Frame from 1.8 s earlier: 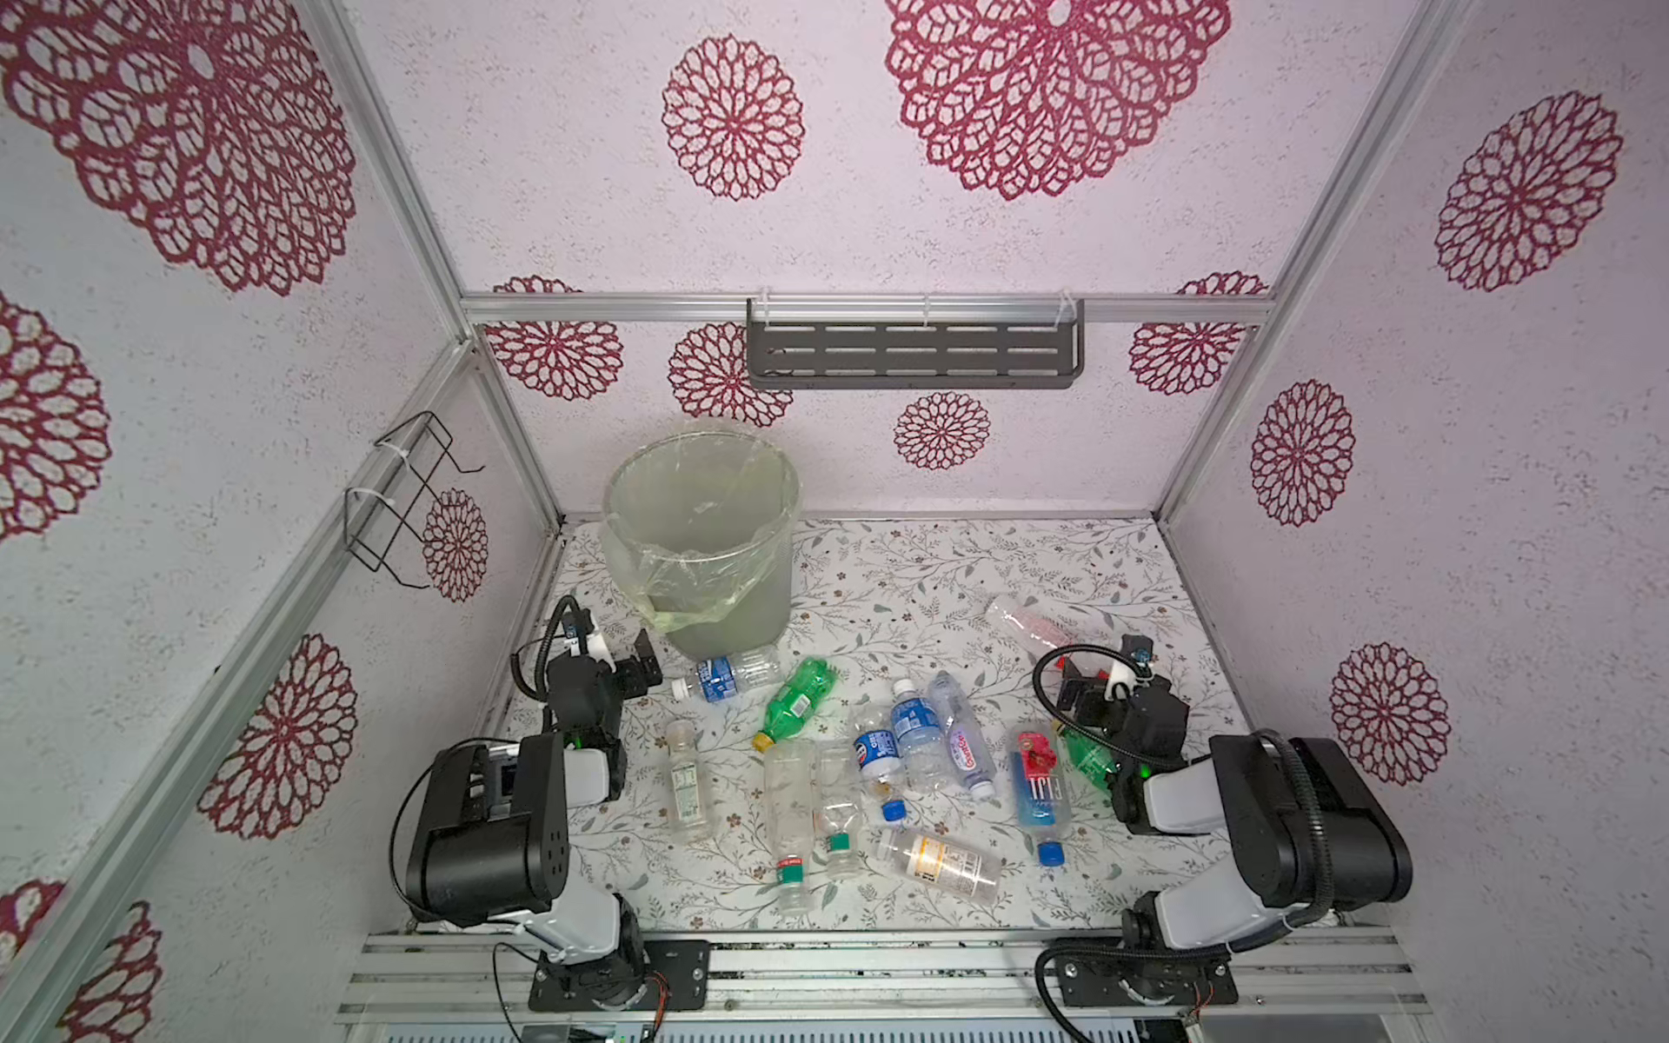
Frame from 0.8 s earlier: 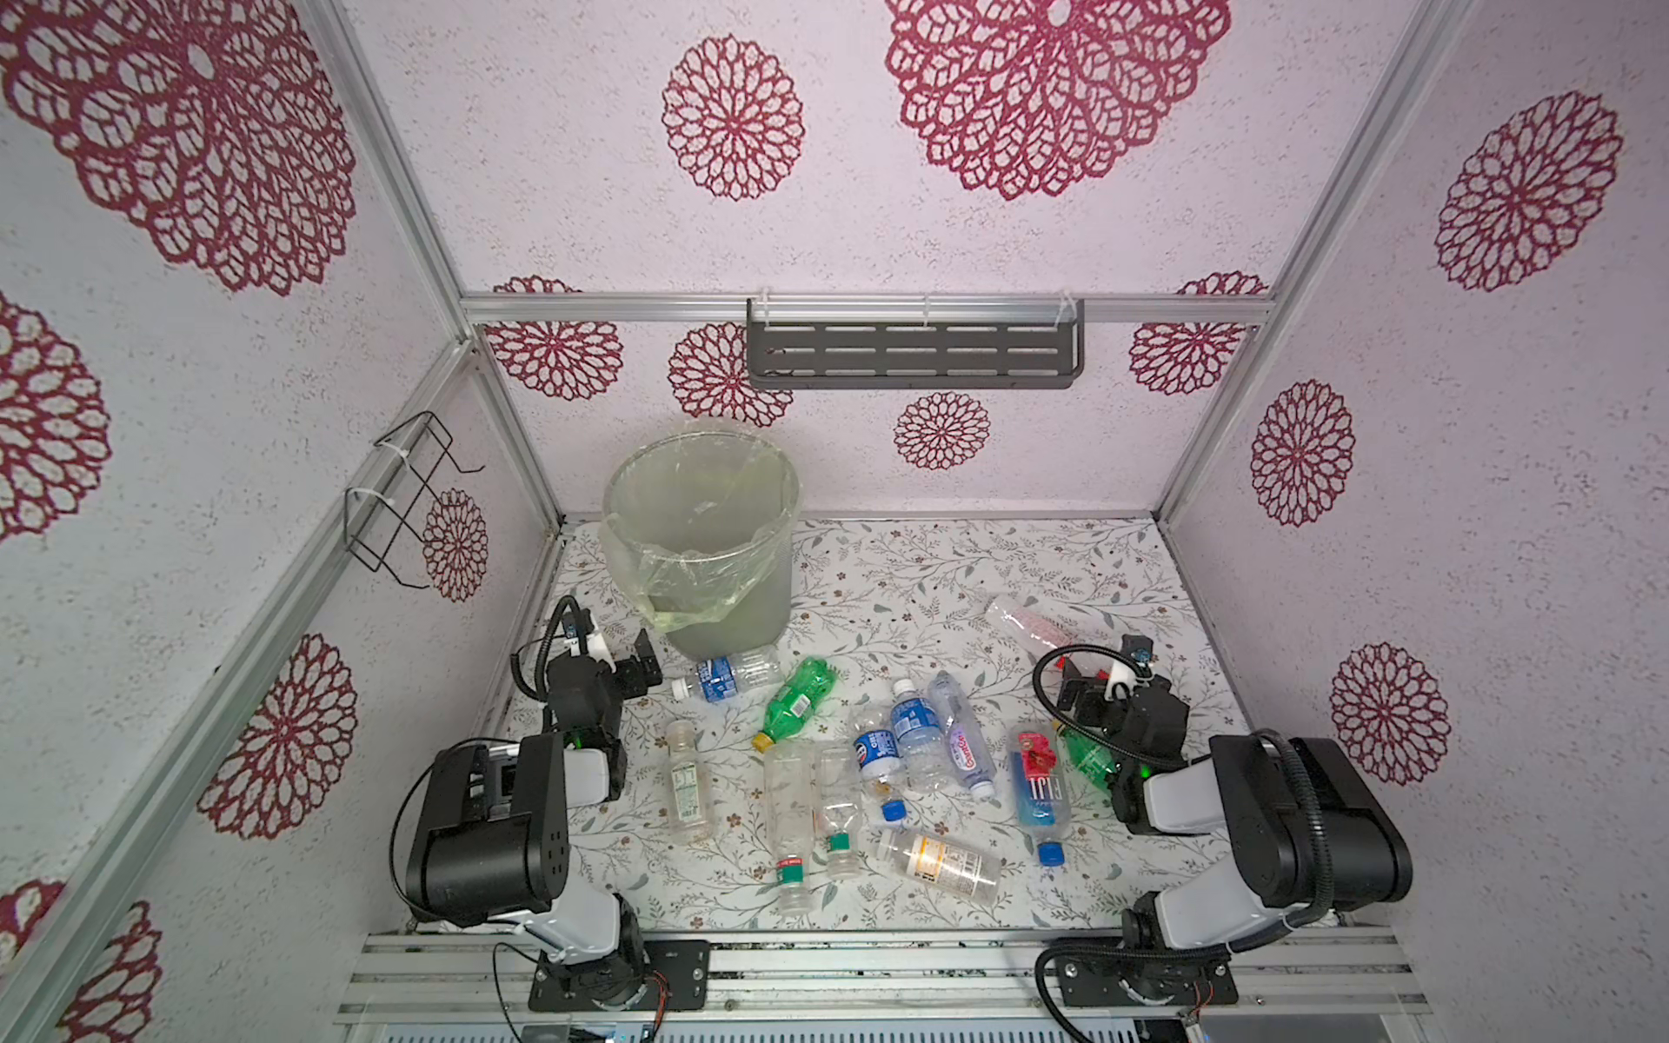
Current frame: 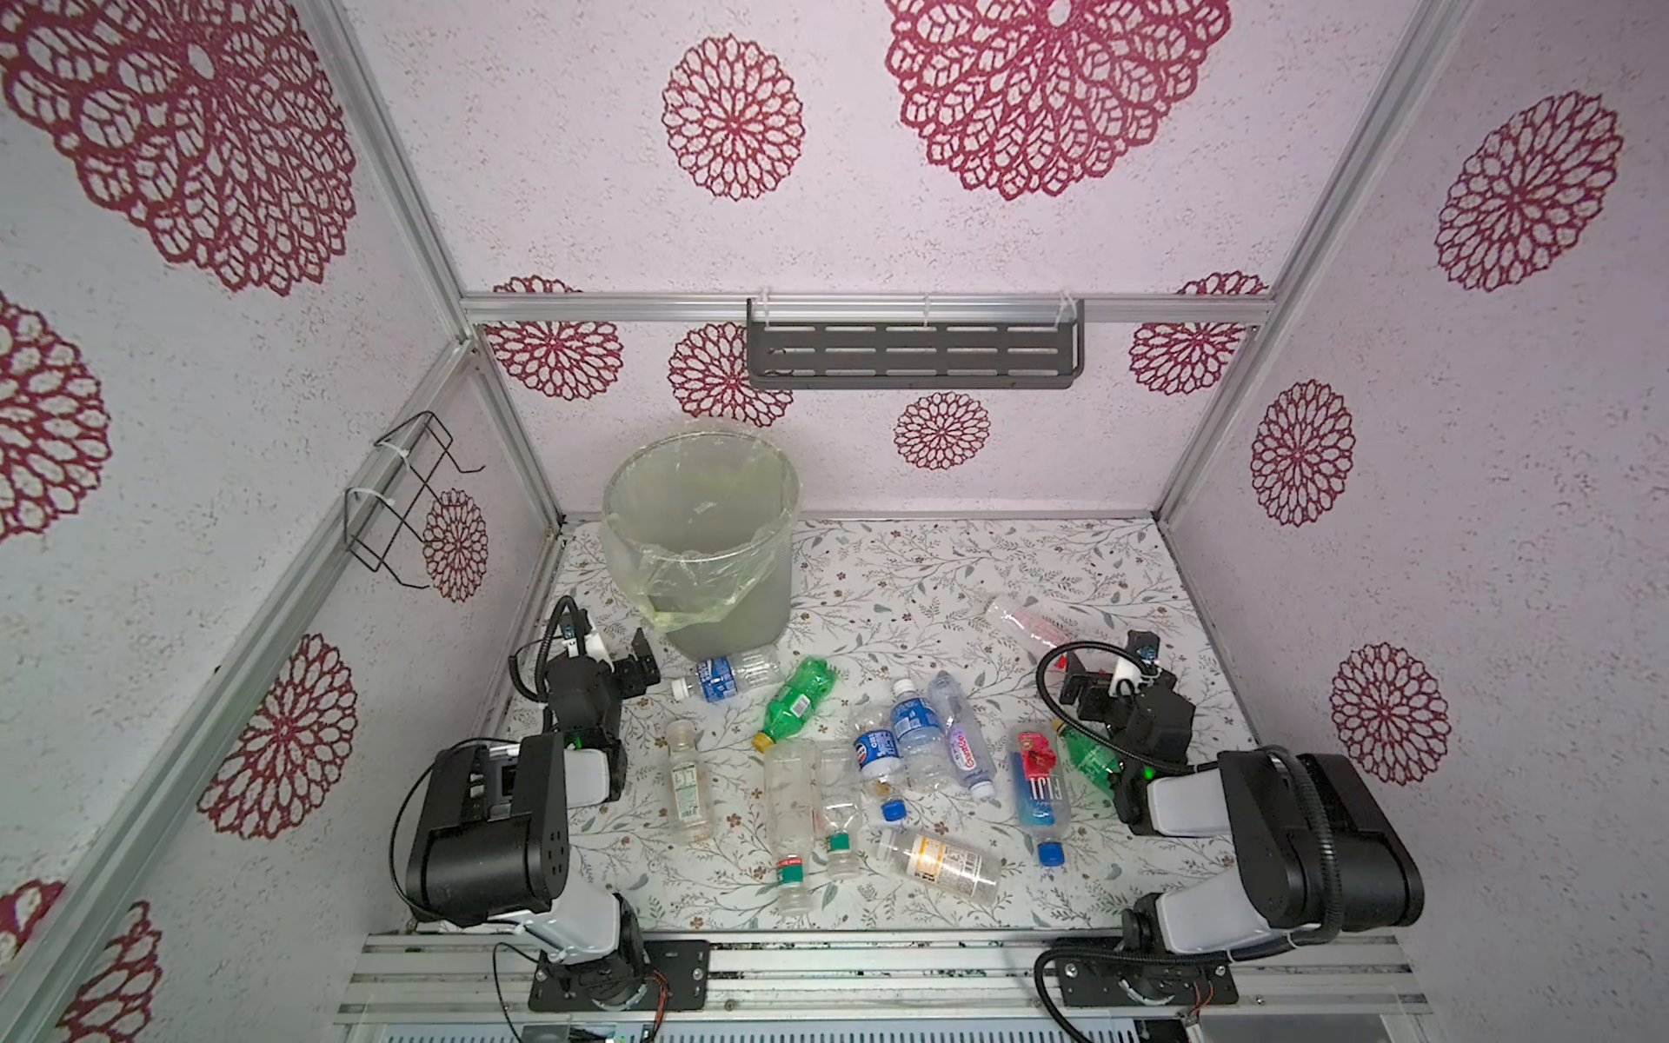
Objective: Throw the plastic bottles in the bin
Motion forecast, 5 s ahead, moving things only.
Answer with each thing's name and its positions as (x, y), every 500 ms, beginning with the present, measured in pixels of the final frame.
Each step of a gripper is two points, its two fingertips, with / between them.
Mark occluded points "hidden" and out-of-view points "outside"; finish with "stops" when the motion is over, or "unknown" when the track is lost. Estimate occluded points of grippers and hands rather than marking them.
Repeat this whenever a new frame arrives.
clear bottle with red cap: (1040, 639) (1040, 639) (1040, 639) (1040, 639) (1042, 641) (1043, 641) (1043, 627) (1033, 584) (1003, 538) (973, 489) (941, 440)
left gripper: (642, 631)/(657, 675) (608, 608)/(636, 647) (608, 614)/(638, 647) (623, 631)/(654, 662) stops
right gripper: (1072, 668)/(1061, 701) (1080, 631)/(1072, 665) (1057, 612)/(1053, 648) (1030, 617)/(1029, 656) (1020, 628)/(1024, 665) (1022, 629)/(1027, 663) (1024, 617)/(1031, 648) (1014, 580)/(1024, 608) (987, 539)/(1001, 571) (958, 491)/(976, 529) (925, 442)/(948, 484)

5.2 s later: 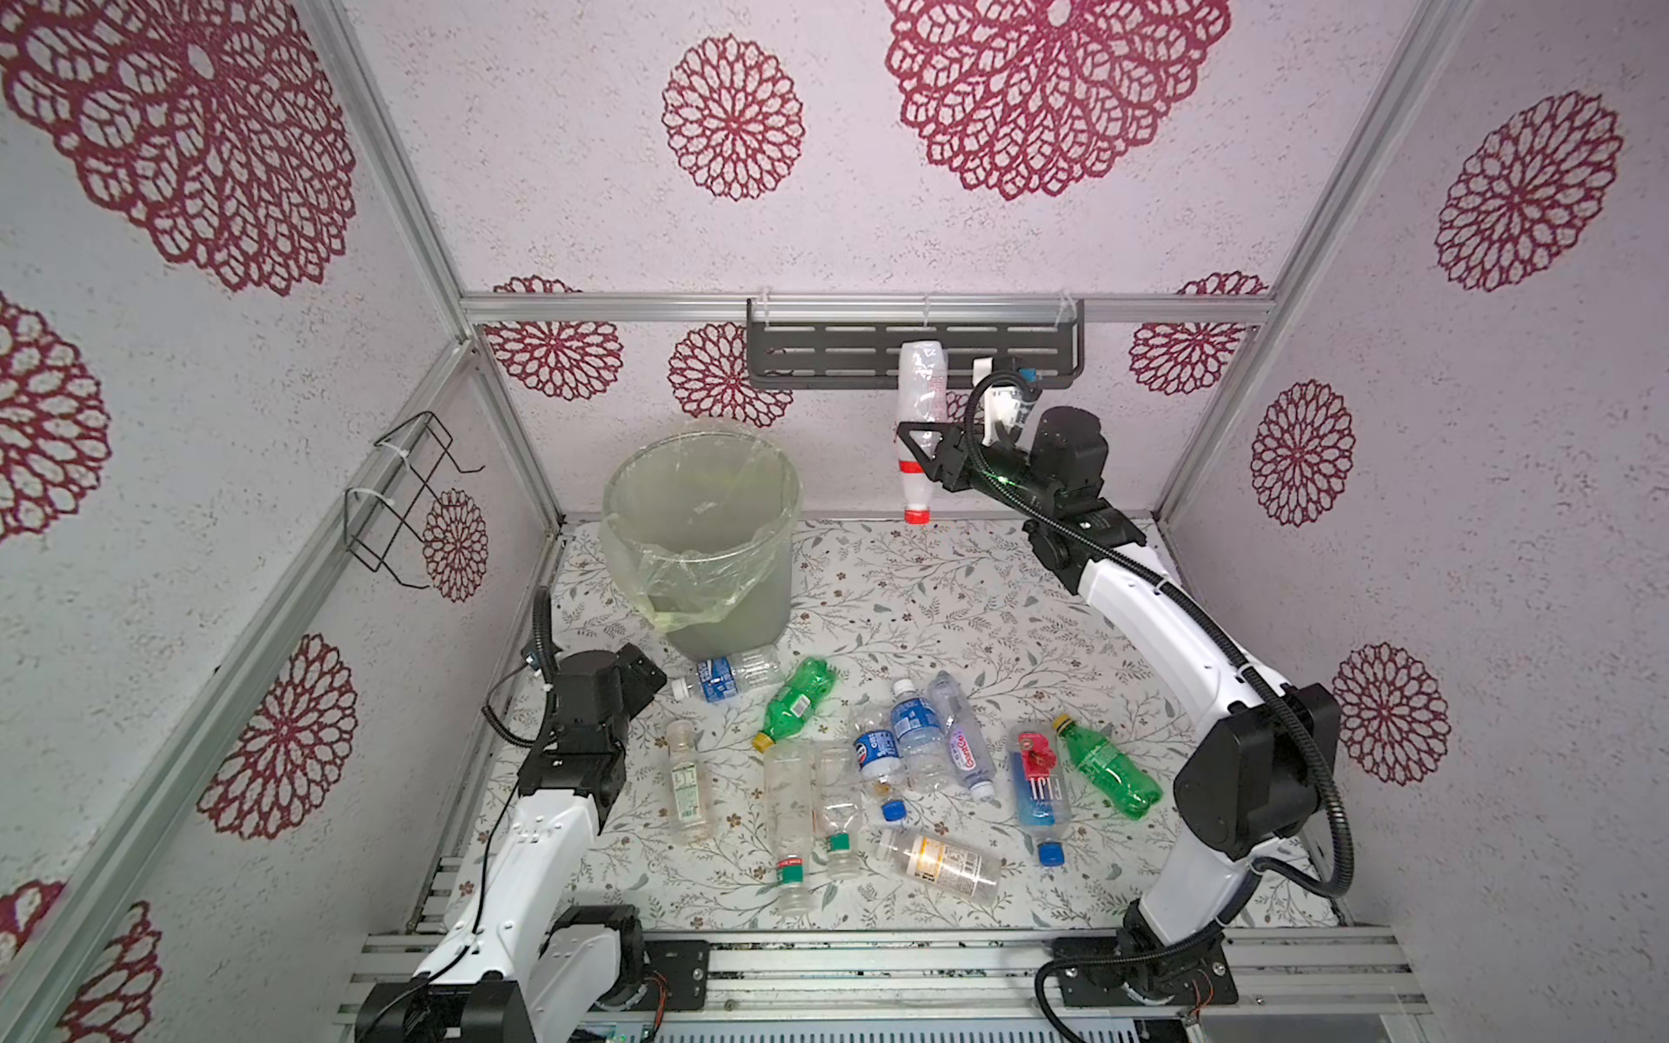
clear bottle with red cap: (921, 428) (903, 432) (834, 467) (739, 533) (738, 548) hidden hidden hidden hidden hidden hidden
left gripper: (631, 644)/(665, 678) (637, 664)/(669, 696) (640, 673)/(672, 705) (643, 677)/(675, 710) (653, 676)/(683, 711) (683, 669)/(709, 707) (686, 691)/(712, 733) (714, 694)/(738, 738) (714, 717)/(743, 754) (682, 758)/(735, 771) (680, 777)/(727, 774)
right gripper: (902, 430)/(931, 472) (885, 432)/(913, 474) (833, 436)/(864, 480) (766, 445)/(801, 494) (790, 452)/(830, 507) (879, 521)/(910, 567) (918, 566)/(944, 615) (939, 608)/(960, 652) (944, 608)/(965, 652) (946, 618)/(967, 661) (947, 623)/(970, 664)

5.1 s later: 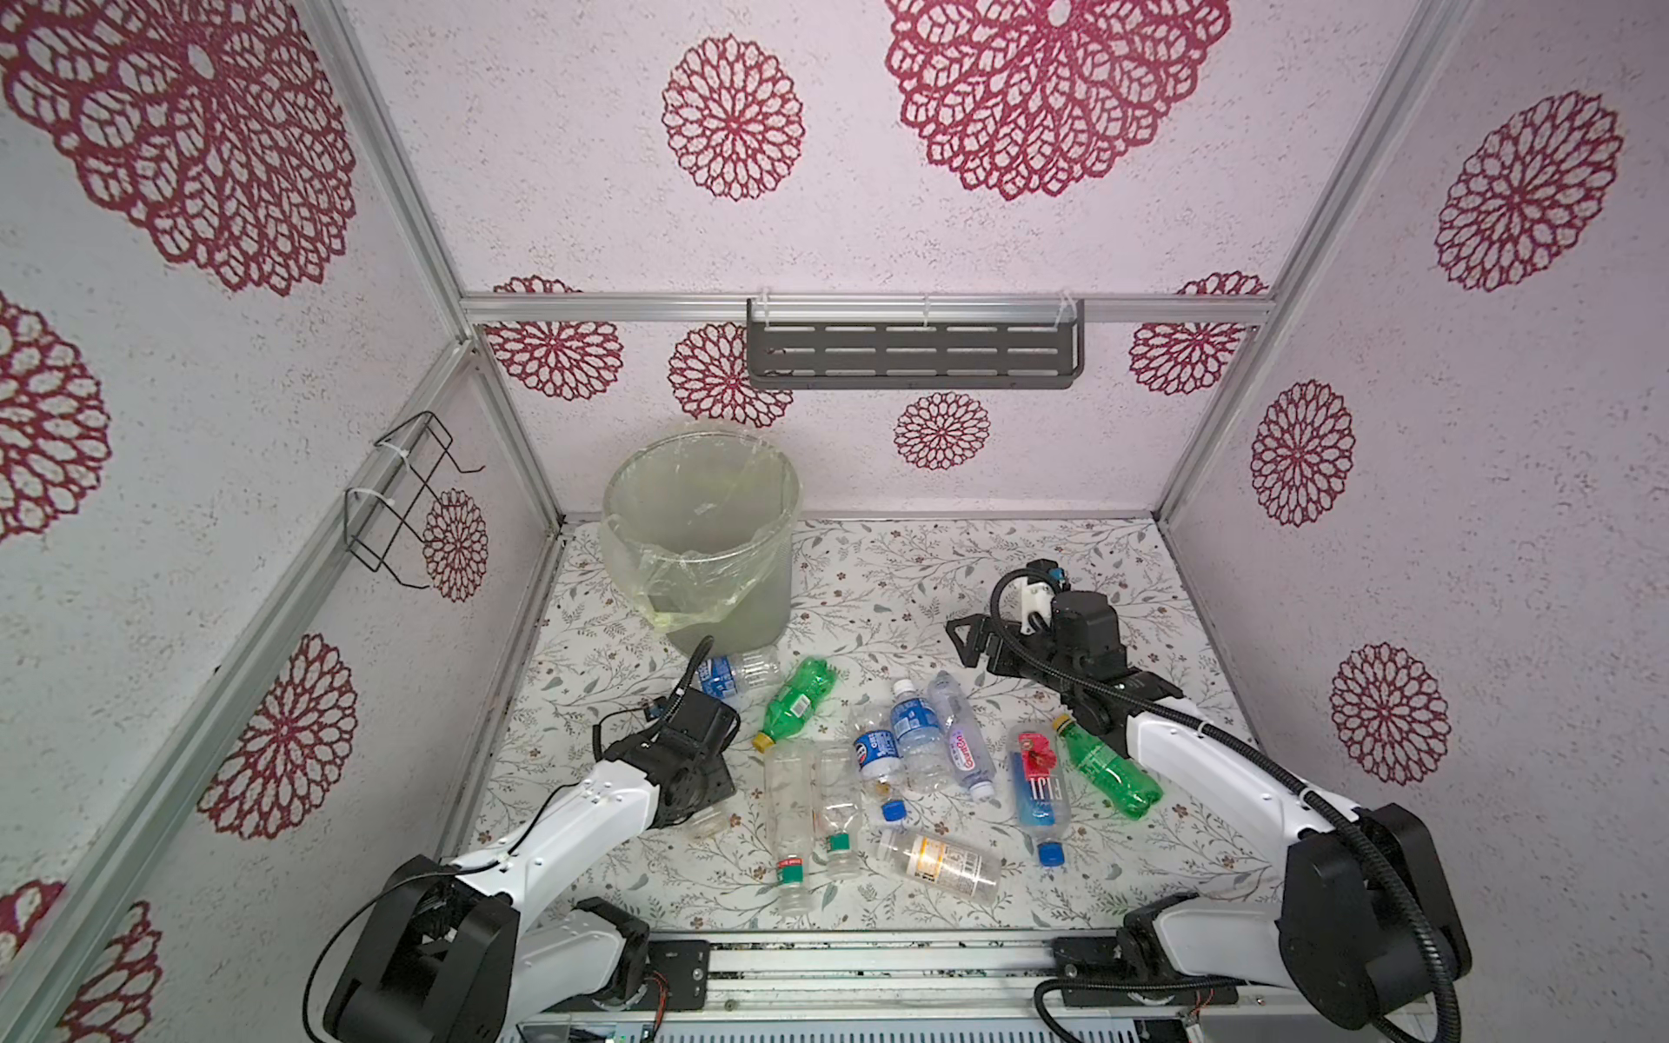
clear bottle with white cap: (688, 780) (685, 765) (667, 745) (636, 725) (593, 699) (571, 642) (565, 566) (564, 506) (594, 438) (660, 508) (699, 550)
left gripper: (681, 780)/(725, 774) (677, 770)/(719, 759) (667, 752)/(708, 743) (643, 734)/(682, 727) (601, 700)/(638, 699) (582, 638)/(617, 653) (576, 561)/(609, 585) (577, 500)/(606, 527) (607, 425)/(636, 462) (630, 427)/(664, 470) (654, 446)/(688, 494)

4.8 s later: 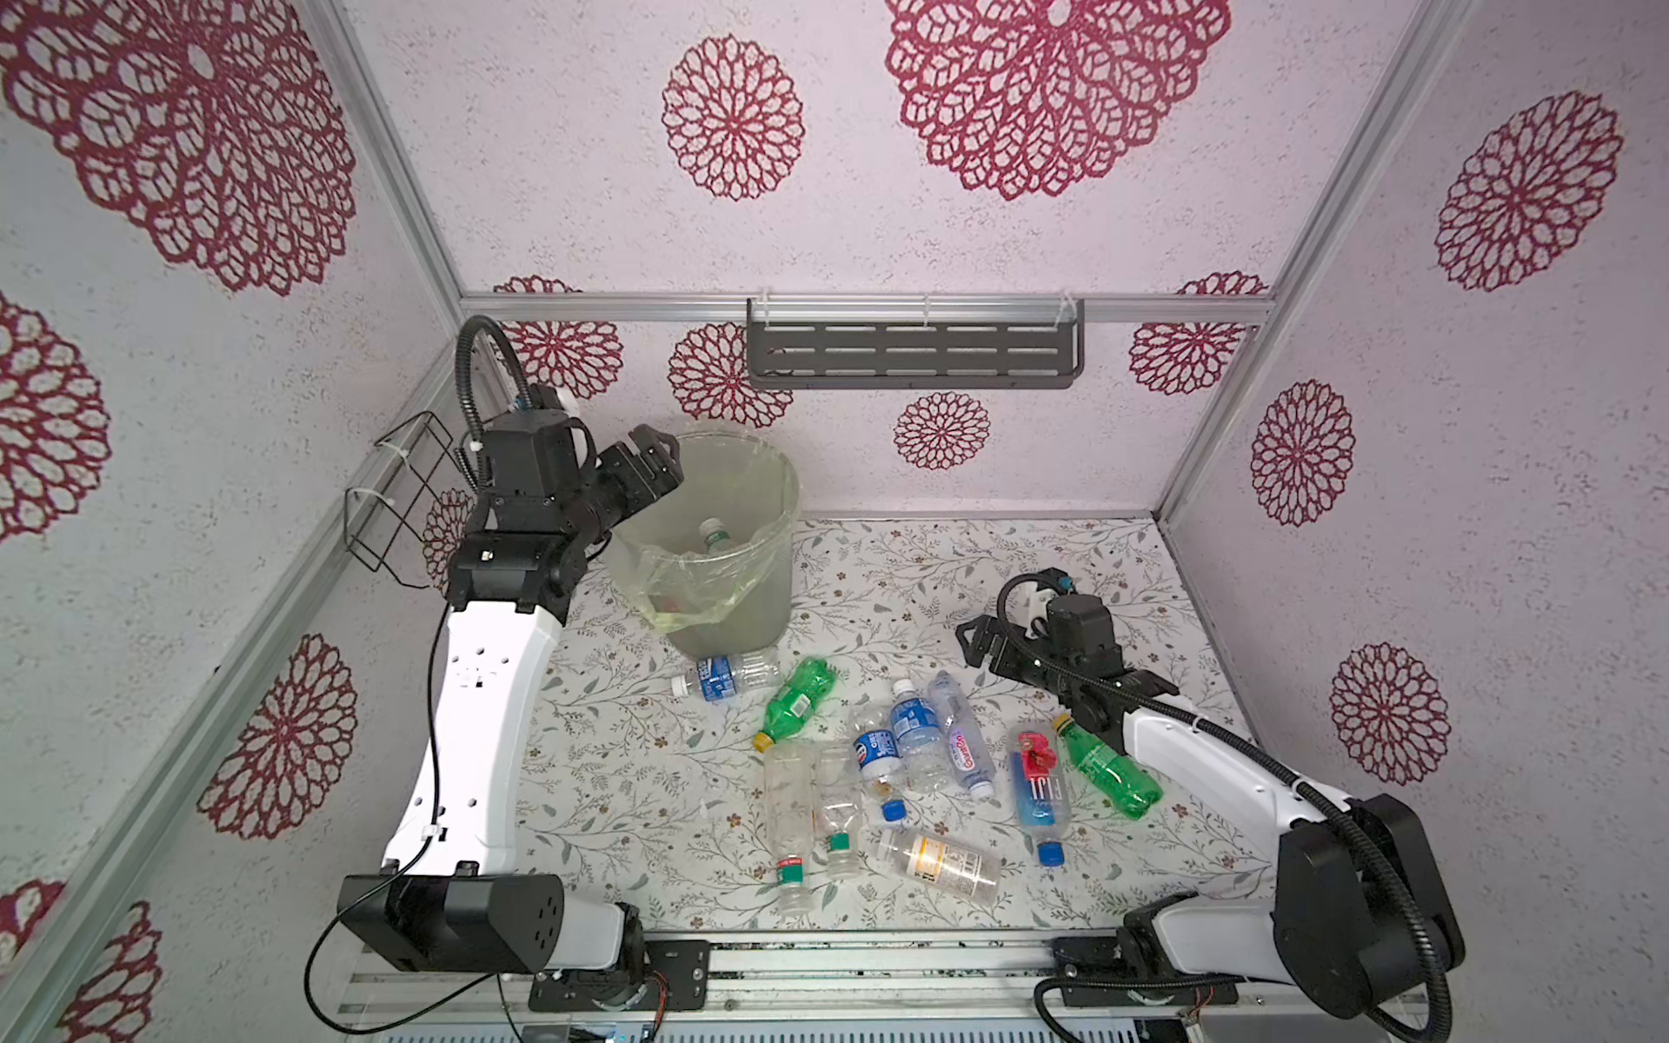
blue bottle with red flower label: (1038, 787) (1038, 787) (1038, 787) (1038, 787) (1038, 787) (1038, 787) (1038, 787) (1037, 787) (1034, 783) (1025, 745) (1001, 686)
left gripper: (644, 428)/(681, 475) (670, 475)/(699, 524) (704, 493)/(733, 540) (785, 547)/(781, 598) (807, 583)/(794, 635) (808, 602)/(797, 652) (806, 614)/(797, 662) (803, 622)/(795, 669) stops
right gripper: (957, 628)/(975, 665) (975, 641)/(983, 678) (983, 649)/(981, 683) (996, 660)/(991, 694) (1005, 681)/(1000, 717) (1011, 705)/(1008, 741) (1009, 724)/(1006, 761) (1009, 739)/(1007, 774) (1015, 743)/(1012, 775) (1011, 709)/(1010, 740) (990, 653)/(991, 684)

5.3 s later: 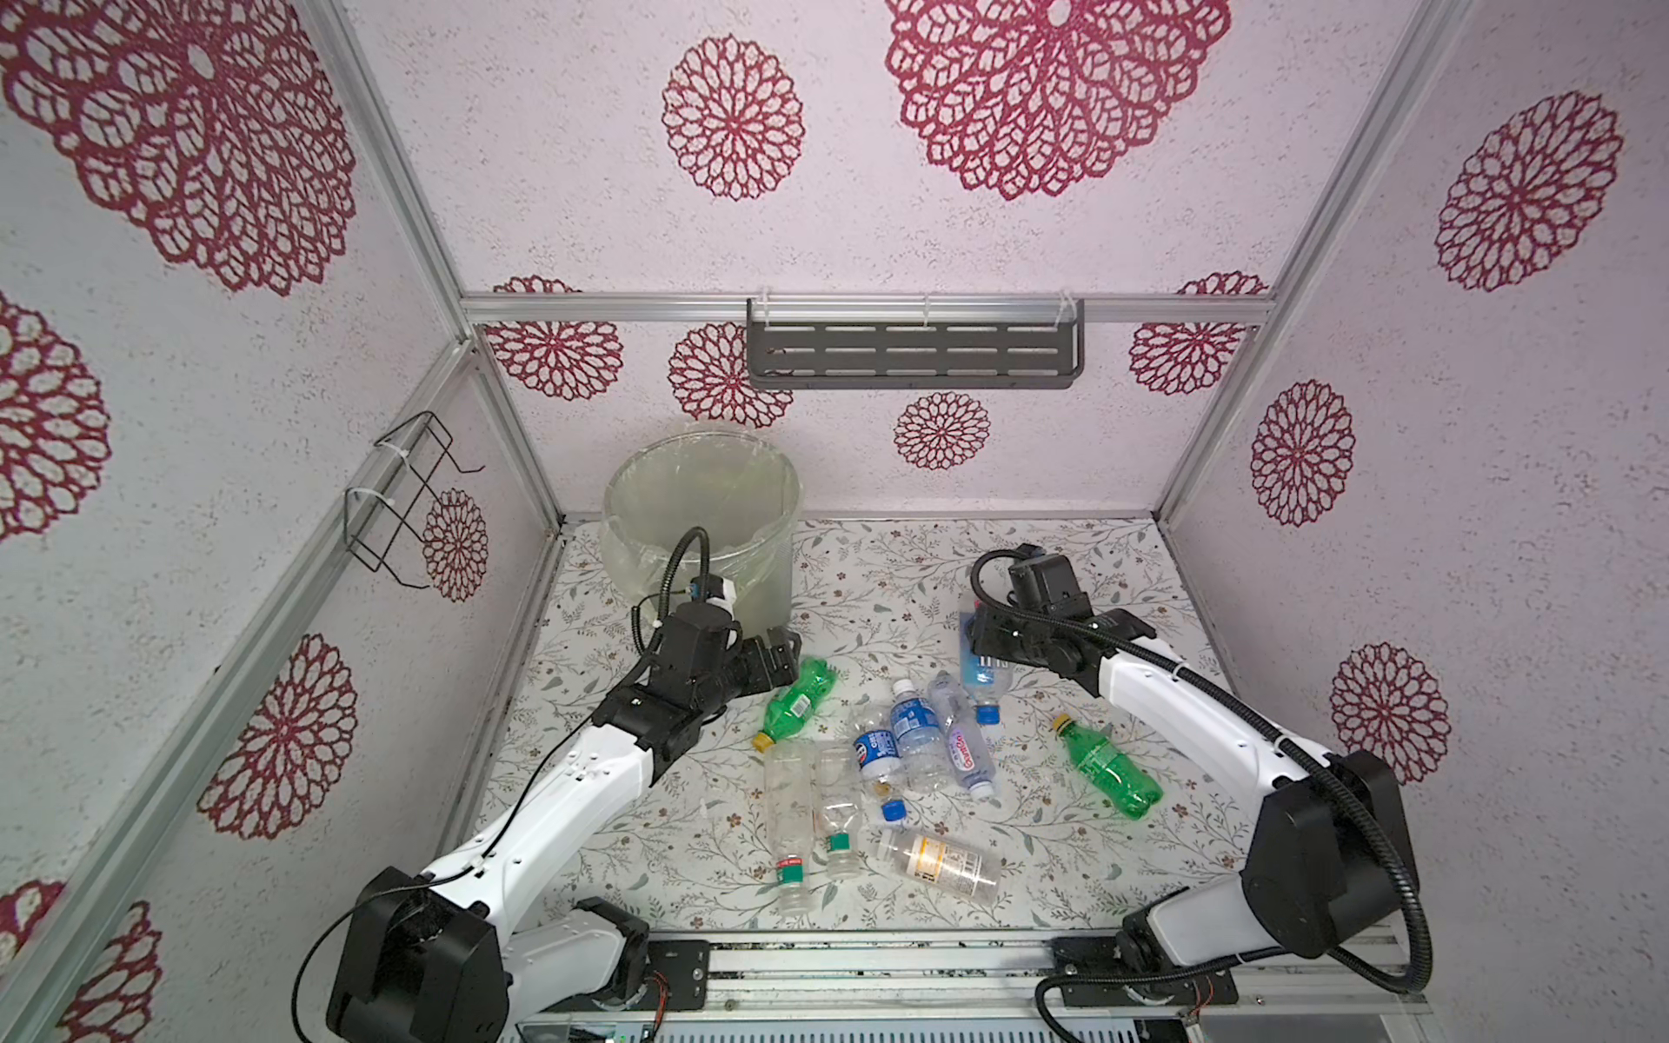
blue bottle with red flower label: (983, 649) (946, 578) (922, 516) (911, 472) (933, 515) (804, 456) hidden hidden hidden hidden hidden
left gripper: (798, 634)/(793, 681) (794, 637)/(792, 684) (787, 641)/(789, 688) (780, 647)/(785, 694) (771, 658)/(780, 705) (766, 661)/(776, 708) (762, 663)/(772, 710) (759, 665)/(769, 712) (759, 668)/(772, 714) (758, 683)/(772, 730) (773, 705)/(789, 752)
right gripper: (973, 621)/(975, 652) (942, 552)/(949, 586) (914, 490)/(929, 528) (903, 446)/(923, 490) (927, 484)/(948, 531) (803, 428)/(831, 478) (772, 420)/(805, 477) (819, 459)/(854, 521) (853, 537)/(881, 587) (877, 569)/(901, 617) (897, 597)/(915, 638)

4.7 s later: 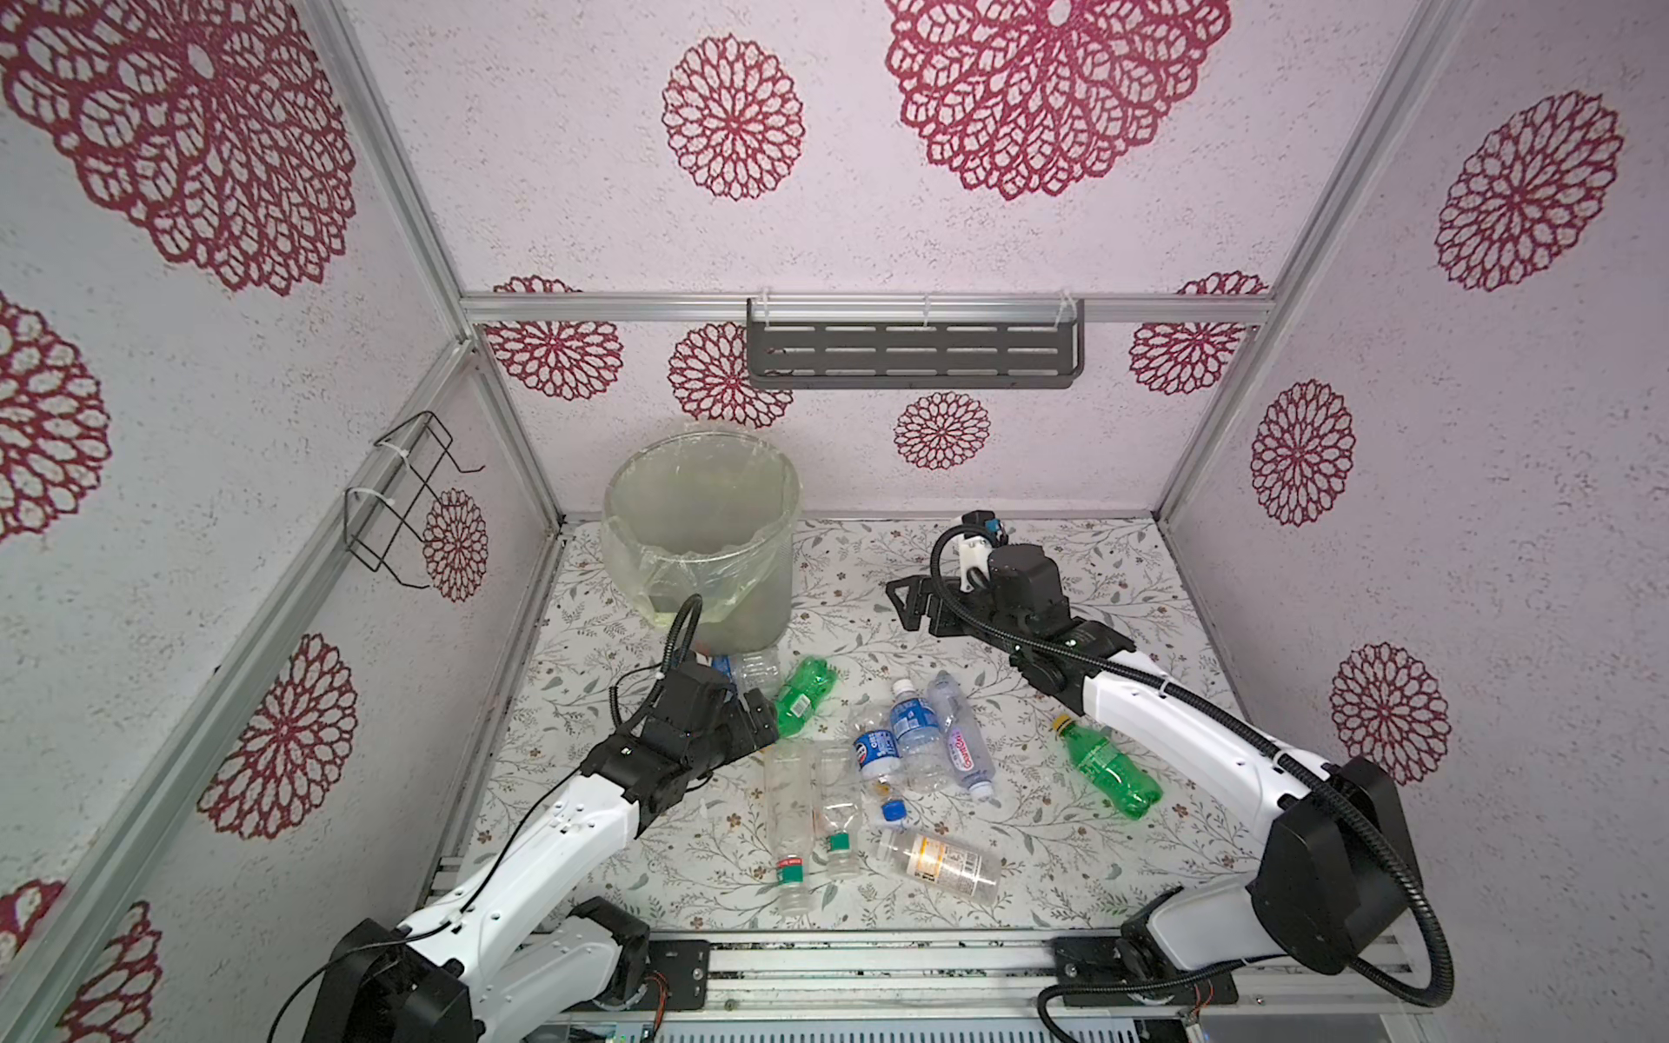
clear bottle with green cap: (790, 811) (790, 811) (790, 811) (790, 811) (787, 809) (784, 807) (781, 795) (780, 772) (785, 734) (793, 686) (804, 605)
left gripper: (759, 691)/(775, 738) (782, 714)/(798, 761) (799, 729)/(810, 778) (816, 743)/(821, 795) (806, 752)/(813, 796) (797, 761)/(804, 797) (793, 756)/(799, 790) (793, 737)/(798, 771) (797, 696)/(799, 734) (804, 646)/(804, 687) (817, 568)/(815, 615)
right gripper: (884, 584)/(907, 628) (905, 605)/(921, 644) (913, 608)/(927, 648) (921, 610)/(934, 652) (922, 612)/(935, 653) (923, 615)/(936, 654) (925, 617)/(938, 656) (926, 622)/(939, 659) stops

